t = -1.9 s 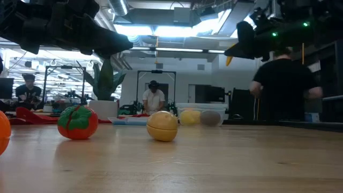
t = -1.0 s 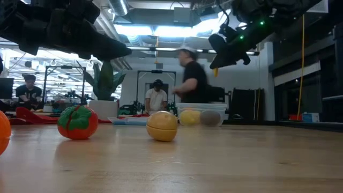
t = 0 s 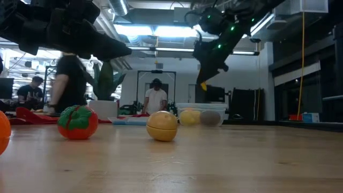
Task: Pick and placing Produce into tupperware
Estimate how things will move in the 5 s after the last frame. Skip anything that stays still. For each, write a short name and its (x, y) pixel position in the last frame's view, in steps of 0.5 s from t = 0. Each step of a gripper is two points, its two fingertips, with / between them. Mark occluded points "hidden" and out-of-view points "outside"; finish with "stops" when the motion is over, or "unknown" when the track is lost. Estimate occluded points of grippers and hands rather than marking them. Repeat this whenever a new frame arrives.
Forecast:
yellow toy banana: (202, 83) (198, 102) (195, 114) (195, 117) stops
robot's left gripper: (131, 51)/(125, 47) (131, 51)/(125, 48) (131, 51)/(125, 48) (131, 51)/(125, 48) (126, 61)/(121, 59) (109, 53)/(100, 50) (105, 54)/(95, 50) (105, 54)/(95, 50) (107, 54)/(93, 49) (95, 69)/(73, 69) (104, 78)/(79, 82)
robot's right gripper: (198, 83)/(198, 83) (193, 102)/(194, 102) (189, 104)/(191, 105) (192, 101)/(194, 101) (195, 78)/(197, 79) (199, 58)/(200, 60) (203, 61)/(204, 63) stops

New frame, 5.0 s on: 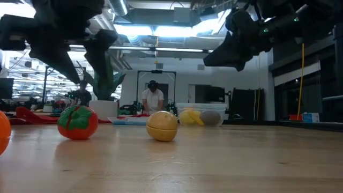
red toy tomato: (78, 123) (78, 123) (78, 123) (78, 123) (78, 123) (86, 123) (84, 123) (78, 123) (77, 123) (77, 123) (86, 120)
robot's left gripper: (104, 78)/(79, 82) (110, 88)/(81, 93) (107, 88)/(73, 94) (96, 94)/(55, 100) (105, 88)/(66, 97) (105, 104)/(65, 111) (103, 115)/(61, 120) (100, 125)/(55, 128) (98, 126)/(57, 128) (95, 132)/(56, 134) (97, 132)/(65, 133)
robot's right gripper: (203, 62)/(204, 64) (205, 64)/(205, 67) (204, 64)/(205, 66) (196, 68)/(197, 71) (190, 70)/(191, 73) (190, 70)/(191, 72) (191, 71)/(191, 73) (191, 71)/(192, 73) (191, 73)/(192, 75) stops

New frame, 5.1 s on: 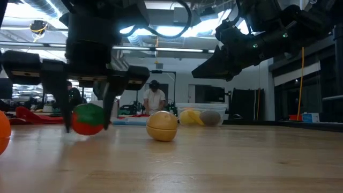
red toy tomato: (88, 119) (114, 70) (141, 21) (148, 17) (149, 24) (150, 30) (151, 35) (152, 38) (153, 36) stops
robot's left gripper: (101, 129)/(70, 130) (115, 111)/(88, 112) (154, 29)/(138, 25) (168, 15)/(159, 9) (162, 27)/(155, 22) (162, 37)/(158, 32) (162, 42)/(159, 36) (163, 36)/(160, 30) stops
robot's right gripper: (192, 75)/(193, 76) (193, 76)/(193, 78) (193, 77)/(194, 78) (193, 77)/(194, 79) (189, 68)/(191, 69) (187, 63)/(192, 63) (188, 64)/(190, 54) (181, 43)/(185, 35) (155, 38)/(163, 31) (147, 40)/(155, 31) (147, 41)/(154, 29)

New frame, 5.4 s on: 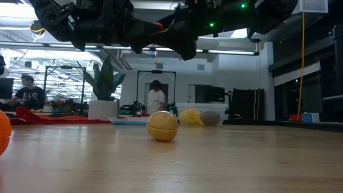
red toy tomato: (153, 34) (153, 34) (153, 34) (153, 32) (153, 30) (153, 30) (153, 30) (156, 30) (161, 26) (165, 26) (175, 32)
robot's left gripper: (163, 36)/(160, 29) (163, 36)/(160, 29) (163, 35)/(160, 29) (163, 32)/(159, 25) (163, 32)/(159, 24) (163, 32)/(159, 25) (163, 33)/(159, 26) (163, 37)/(160, 29) (160, 36)/(156, 28) (156, 35)/(152, 27) (150, 34)/(145, 26)
robot's right gripper: (146, 38)/(153, 25) (145, 39)/(152, 25) (146, 40)/(151, 28) (147, 40)/(152, 29) (146, 37)/(151, 24) (146, 36)/(151, 23) (147, 34)/(150, 23) (150, 34)/(155, 24) (155, 34)/(161, 26) (157, 31)/(164, 24) (171, 39)/(178, 32)

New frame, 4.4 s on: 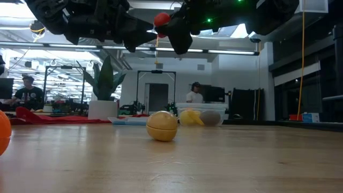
red toy tomato: (163, 25) (175, 32) hidden hidden (192, 76) (192, 83) (192, 86) (197, 89) (199, 100) (196, 112) (196, 113)
robot's left gripper: (156, 35)/(152, 27) (153, 35)/(148, 27) (145, 37)/(139, 31) (138, 43)/(132, 37) (137, 41)/(132, 36) (137, 43)/(132, 37) (137, 44)/(132, 38) (137, 44)/(132, 38) (137, 45)/(132, 40) stops
robot's right gripper: (156, 30)/(162, 23) (168, 38)/(175, 30) (181, 42)/(189, 36) (184, 52)/(193, 49) (187, 70)/(196, 67) (185, 82)/(193, 82) (185, 88)/(192, 90) (191, 92)/(198, 93) (193, 99)/(200, 100) (190, 99)/(200, 99) (189, 96)/(199, 96)

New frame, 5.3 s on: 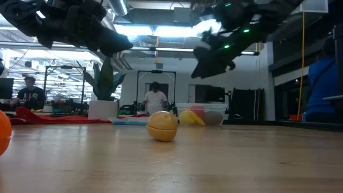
robot's left gripper: (133, 45)/(127, 39) (122, 47)/(111, 41) (114, 43)/(99, 35) (110, 39)/(92, 31) (97, 53)/(76, 45) (71, 39)/(42, 30) (63, 34)/(31, 24) stops
robot's right gripper: (191, 78)/(200, 79) (203, 62)/(207, 67) (213, 45)/(208, 60) (219, 37)/(213, 61) (192, 1)/(197, 29) (123, 15)/(156, 45) (150, 62)/(184, 73) (156, 76)/(189, 84) (146, 81)/(181, 91) (148, 102)/(182, 108) (148, 135)/(183, 137)

